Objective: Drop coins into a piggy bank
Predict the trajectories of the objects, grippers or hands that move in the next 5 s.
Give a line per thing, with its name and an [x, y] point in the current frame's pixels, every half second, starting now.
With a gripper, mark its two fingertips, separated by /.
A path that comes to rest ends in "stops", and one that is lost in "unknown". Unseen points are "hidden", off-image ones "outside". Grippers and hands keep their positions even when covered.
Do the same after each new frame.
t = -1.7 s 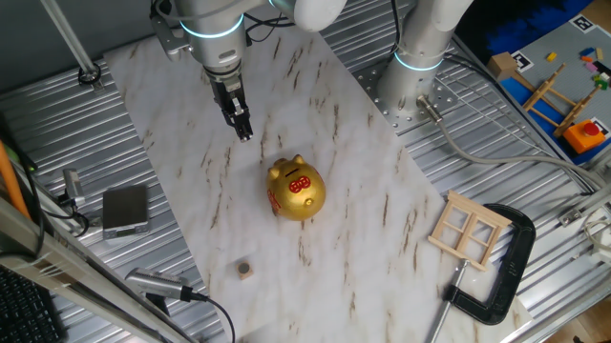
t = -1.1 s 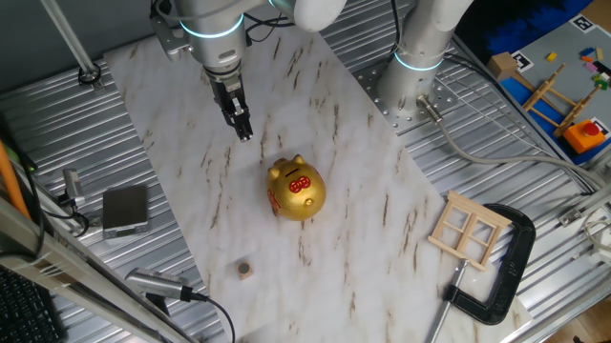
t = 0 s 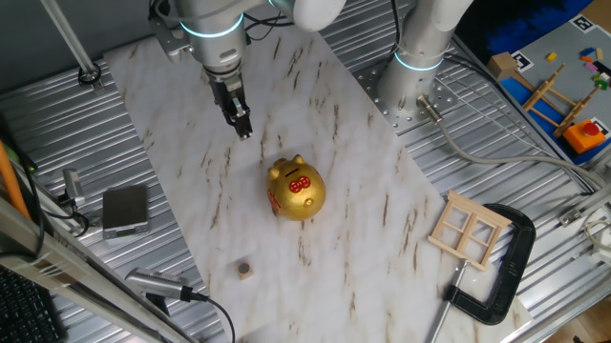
gripper: [245, 139]/[225, 109] [240, 133]/[231, 122] [236, 128]/[235, 127] [236, 127]/[236, 127] [236, 127]/[236, 127] [237, 127]/[237, 127] [236, 127]/[236, 127] [236, 127]/[236, 127] [236, 127]/[236, 127] [235, 127]/[235, 127] [229, 147]/[229, 147]

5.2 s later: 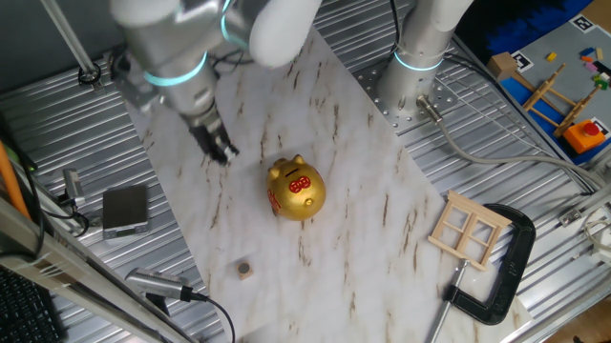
gripper: [224, 168]/[224, 168] [225, 188]/[225, 188] [226, 193]/[226, 193] [226, 194]/[226, 194] [226, 195]/[226, 195] [227, 210]/[227, 210] [232, 221]/[232, 221] [239, 239]/[239, 239] [241, 245]/[241, 245] stops

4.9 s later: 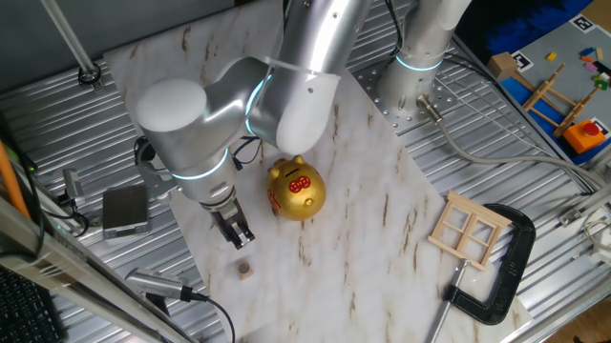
gripper: [242, 244]/[242, 244] [241, 244]/[241, 244] [238, 254]/[238, 254] [238, 260]/[238, 259] [242, 264]/[237, 254] [246, 269]/[238, 256] stops

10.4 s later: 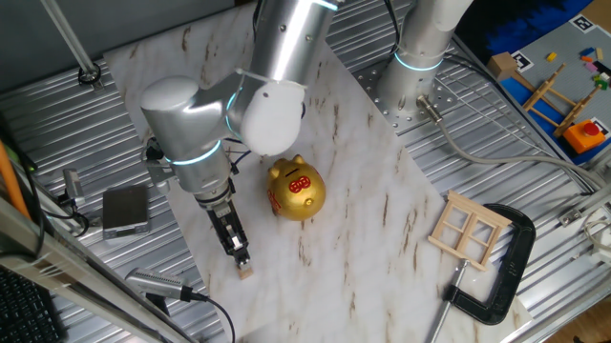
small dark metal coin: [243, 261] [242, 259] [242, 258] [242, 258] [242, 259] [241, 258] [242, 254] [246, 250] [250, 240] [253, 234] [252, 234]
gripper: [246, 267]/[240, 257] [245, 266]/[242, 260] [245, 265]/[242, 260] [245, 265]/[242, 260] [245, 266]/[242, 261] [244, 263]/[243, 261] [244, 257]/[243, 257] [246, 251]/[246, 251] [244, 238]/[244, 238] [243, 233]/[243, 233] [244, 233]/[243, 233]

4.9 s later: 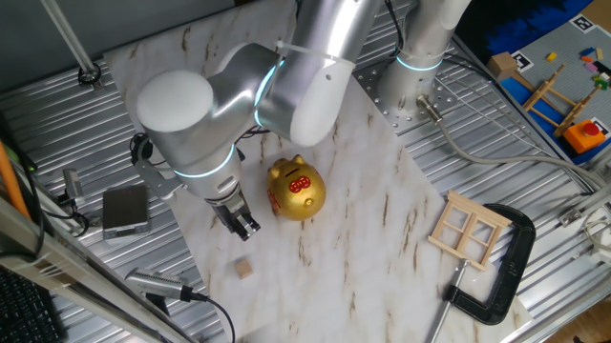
small dark metal coin: [252, 233] [251, 235] [253, 235] [269, 200] [276, 182] [285, 170] [290, 166] [293, 165] stops
gripper: [244, 233]/[243, 233] [243, 233]/[243, 233] [244, 232]/[244, 232] [261, 200]/[261, 199] [268, 184]/[268, 183] [275, 173]/[275, 173] [282, 170]/[282, 169] [286, 169]/[286, 168] stops

